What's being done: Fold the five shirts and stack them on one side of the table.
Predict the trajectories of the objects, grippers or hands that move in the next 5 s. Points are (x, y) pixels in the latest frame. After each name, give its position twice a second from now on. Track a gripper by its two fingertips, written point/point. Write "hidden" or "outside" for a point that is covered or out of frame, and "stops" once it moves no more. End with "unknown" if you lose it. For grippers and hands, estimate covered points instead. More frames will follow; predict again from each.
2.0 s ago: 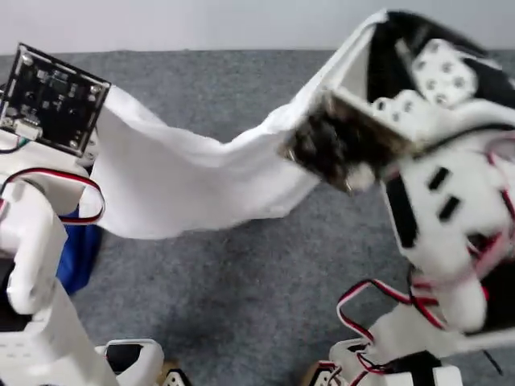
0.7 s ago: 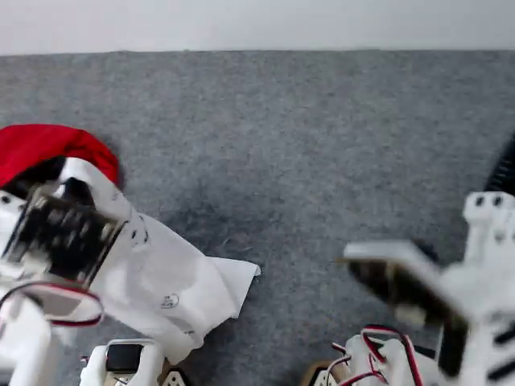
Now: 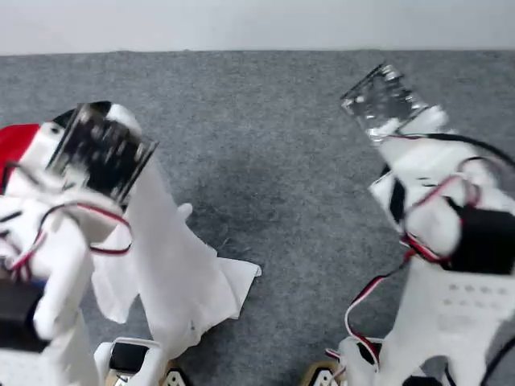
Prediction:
white printed T-shirt: (167, 256) (166, 260) (165, 262) (165, 262) (165, 262) (165, 262) (165, 262) (166, 249) (201, 219) (277, 158) (312, 206)
left gripper: (108, 105)/(110, 113) (91, 162)/(94, 168) (71, 199)/(76, 203) (58, 203)/(63, 207) (58, 203)/(63, 207) (58, 203)/(63, 207) (58, 203)/(63, 207) (54, 189)/(59, 193) (92, 131)/(95, 137) (114, 104)/(115, 117) (117, 136)/(115, 146)
right gripper: (412, 189)/(385, 170) (303, 213)/(285, 213) (218, 229)/(205, 243) (187, 234)/(176, 252) (187, 238)/(177, 255) (182, 241)/(175, 252) (178, 244)/(174, 249) (205, 211)/(201, 216) (306, 173)/(300, 178) (395, 82)/(387, 105) (505, 71)/(495, 98)

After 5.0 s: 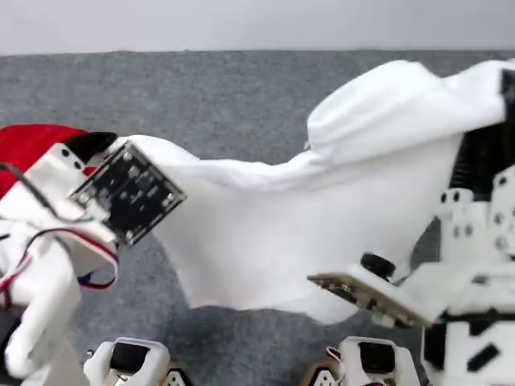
white printed T-shirt: (312, 206) (302, 228) (282, 245) (274, 226) (267, 212) (265, 209) (267, 214) (269, 219) (269, 222) (269, 225) (269, 227)
left gripper: (117, 136)/(115, 146) (72, 169)/(80, 183) (64, 175)/(73, 188) (119, 134)/(125, 146) (135, 114)/(140, 125) (142, 122)/(146, 131) (149, 145)/(153, 152) (156, 167)/(159, 173) (156, 194)/(153, 185) (154, 220)/(144, 196) (148, 229)/(134, 198)
right gripper: (505, 71)/(495, 98) (513, 179)/(510, 199) (512, 157)/(501, 183) (420, 124)/(412, 142) (387, 91)/(380, 107) (378, 90)/(370, 104) (375, 109)/(367, 123) (373, 128)/(364, 141) (382, 152)/(368, 168) (393, 177)/(374, 198) (415, 193)/(393, 216)

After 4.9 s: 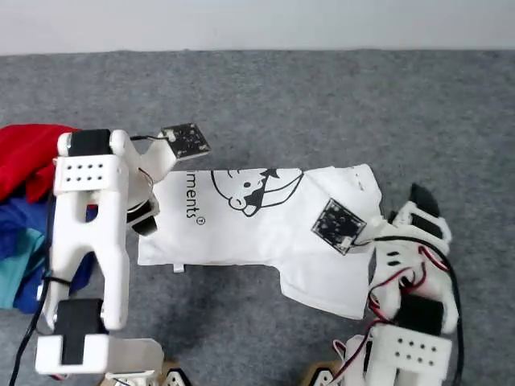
left gripper: (150, 234)/(135, 201) (142, 207)/(131, 187) (149, 204)/(138, 189) (157, 196)/(146, 188) (166, 182)/(157, 178) (171, 190)/(164, 187) (182, 175)/(174, 172) (231, 181)/(223, 176) (289, 212)/(283, 199) (325, 228)/(320, 212) (338, 212)/(332, 202)
right gripper: (414, 184)/(392, 212) (418, 228)/(395, 233) (401, 219)/(383, 220) (382, 207)/(369, 205) (355, 184)/(346, 186) (360, 185)/(351, 186) (371, 171)/(362, 172) (419, 171)/(410, 170) (471, 207)/(460, 203) (491, 240)/(480, 235) (479, 253)/(470, 247)

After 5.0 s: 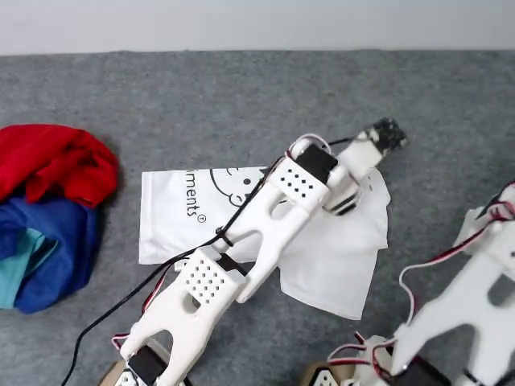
left gripper: (338, 211)/(332, 201) (341, 219)/(335, 209) (347, 226)/(342, 216) (338, 228)/(333, 217) (337, 220)/(331, 209) (338, 217)/(332, 207) (347, 211)/(339, 199) (332, 272)/(333, 250) (320, 311)/(325, 282) (322, 307)/(324, 291) (327, 283)/(329, 276)
right gripper: (480, 253)/(470, 247) (474, 259)/(465, 253) stops

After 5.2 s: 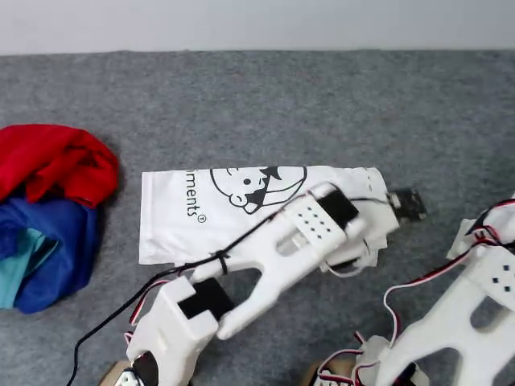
left gripper: (331, 267)/(332, 261) (318, 241)/(317, 234) (311, 225)/(309, 217) (306, 219)/(302, 209) (301, 229)/(298, 214) (307, 233)/(304, 219) (309, 236)/(306, 225) (280, 241)/(277, 232) (233, 218)/(217, 209) (186, 194)/(157, 186) (164, 218)/(134, 211)

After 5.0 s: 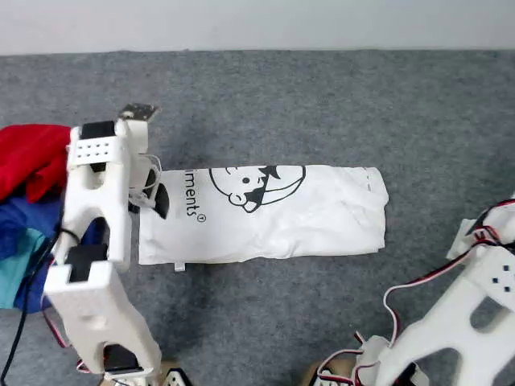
white printed T-shirt: (263, 213) (263, 213) (255, 210) (273, 207) (302, 209) (315, 211) (315, 211) (315, 212) (316, 213) stops
left gripper: (164, 218)/(134, 211) (171, 224)/(143, 220) (156, 213)/(150, 211) (192, 176)/(187, 174) (281, 187)/(275, 183) (337, 215)/(332, 209) (305, 199)/(298, 192) (308, 213)/(301, 205) (348, 249)/(342, 240) (323, 205)/(317, 196) (304, 218)/(298, 211)
right gripper: (473, 261)/(464, 254) (473, 261)/(464, 254) (473, 261)/(464, 254) (473, 261)/(464, 254) (473, 261)/(464, 254) (473, 261)/(464, 254) (473, 261)/(464, 254) (473, 261)/(464, 254) (472, 260)/(463, 253) (461, 252)/(452, 246) (437, 235)/(426, 232)

